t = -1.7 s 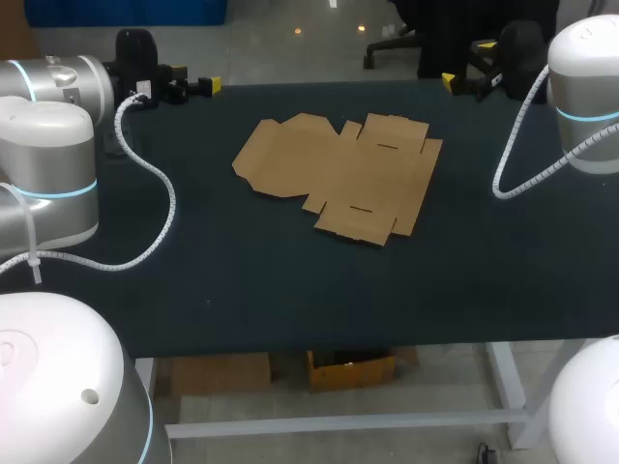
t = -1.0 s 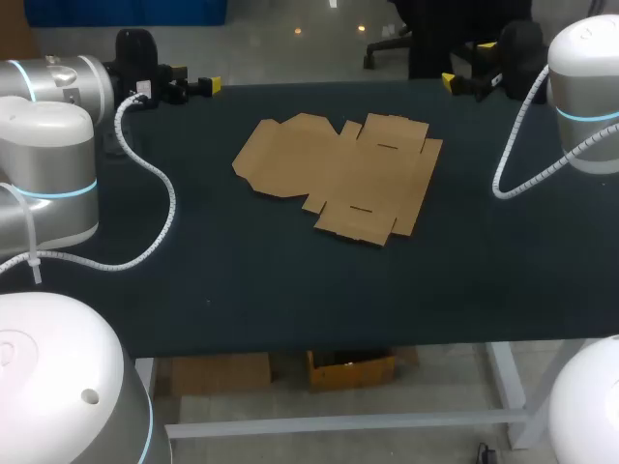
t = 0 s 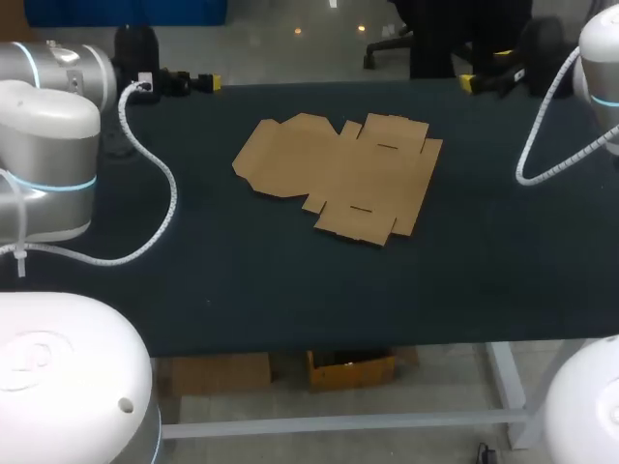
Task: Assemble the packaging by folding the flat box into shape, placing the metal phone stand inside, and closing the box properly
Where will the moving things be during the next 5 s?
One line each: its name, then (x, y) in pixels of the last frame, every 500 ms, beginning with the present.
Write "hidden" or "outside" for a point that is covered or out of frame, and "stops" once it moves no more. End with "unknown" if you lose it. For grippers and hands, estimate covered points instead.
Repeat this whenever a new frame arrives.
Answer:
robot's left gripper: (195, 79) (193, 88) (191, 104) (191, 104) (192, 112) (192, 130) (201, 145) (204, 150) (208, 153) (205, 153) (219, 166)
robot's right gripper: (486, 69) (505, 72) (510, 92) (508, 91) (509, 97) (509, 107) (510, 116) (511, 121) (507, 131) (501, 138) (504, 138)

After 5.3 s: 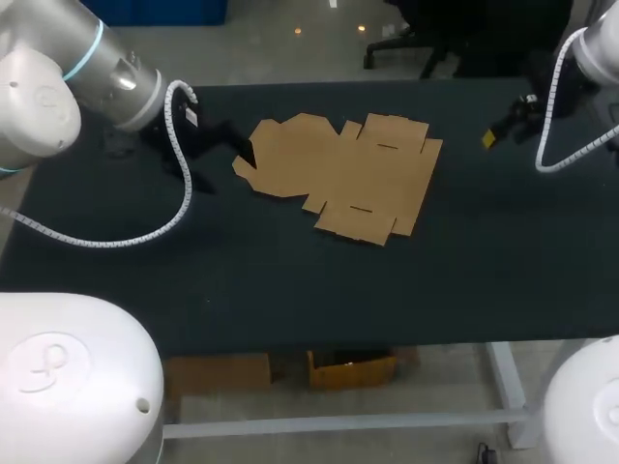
robot's left gripper: (229, 173) (243, 175) (227, 166) (223, 150) (223, 155) (228, 157) (228, 154) (230, 153) (233, 150) (232, 153) (239, 153)

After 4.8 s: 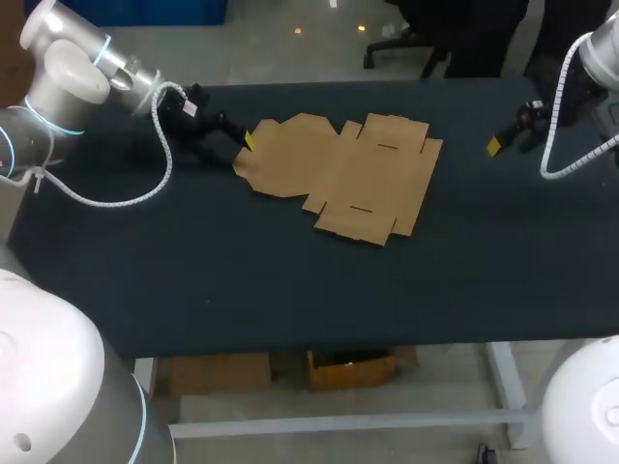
flat brown cardboard box: (343, 175) (343, 174) (343, 174) (344, 174) (345, 177) (345, 183) (346, 192) (346, 198) (347, 201) stops
robot's left gripper: (235, 152) (243, 156) (247, 157) (246, 157) (244, 154) (248, 153) (251, 154) (248, 154) (241, 147) (232, 152) (231, 153)
robot's right gripper: (512, 147) (513, 149) (514, 151) (513, 151) (511, 149) (510, 149) (510, 150) (507, 149) (506, 149) (502, 152) (493, 148)

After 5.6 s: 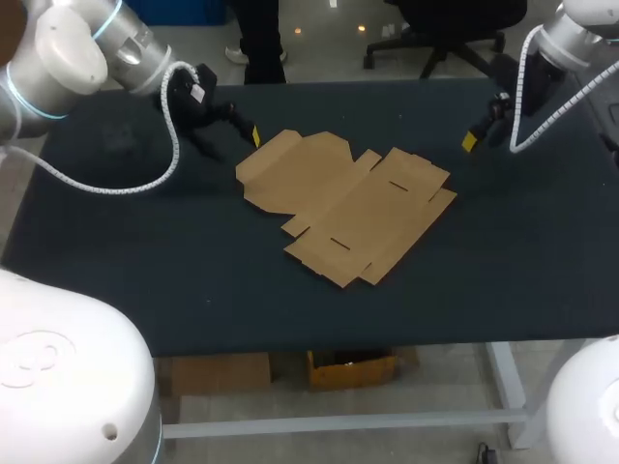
robot's left gripper: (236, 146) (239, 151) (239, 152) (236, 152) (233, 153) (233, 153) (231, 154) (228, 156) stops
robot's right gripper: (483, 142) (478, 142) (465, 147) (448, 150) (437, 152) (431, 159) (426, 165) (426, 167) (425, 167) (428, 167) (432, 167)

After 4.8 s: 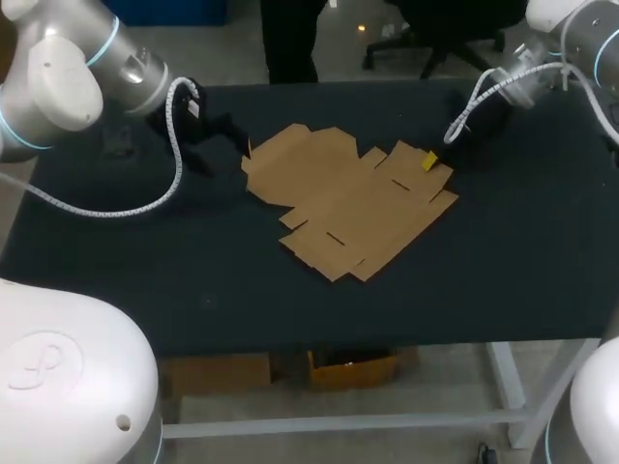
robot's right gripper: (430, 166) (430, 168) (431, 171) (432, 178) (440, 182) (449, 176) (447, 174) (443, 170) (438, 173) (436, 174) (428, 179)

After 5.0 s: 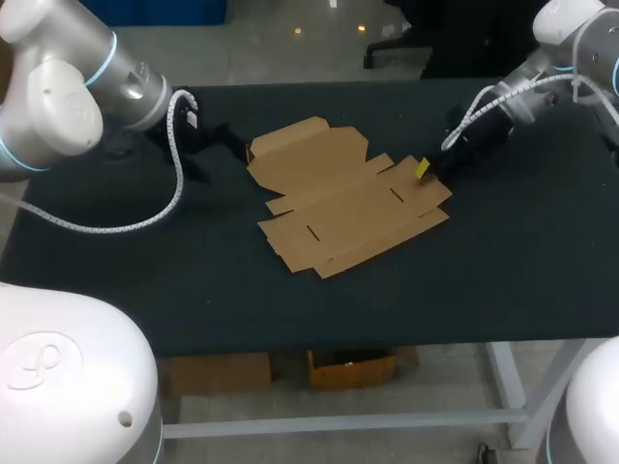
robot's right gripper: (428, 179) (433, 185) (434, 188) (436, 194) (439, 205) (445, 203) (448, 188) (445, 186) (439, 187) (428, 186) (429, 193)

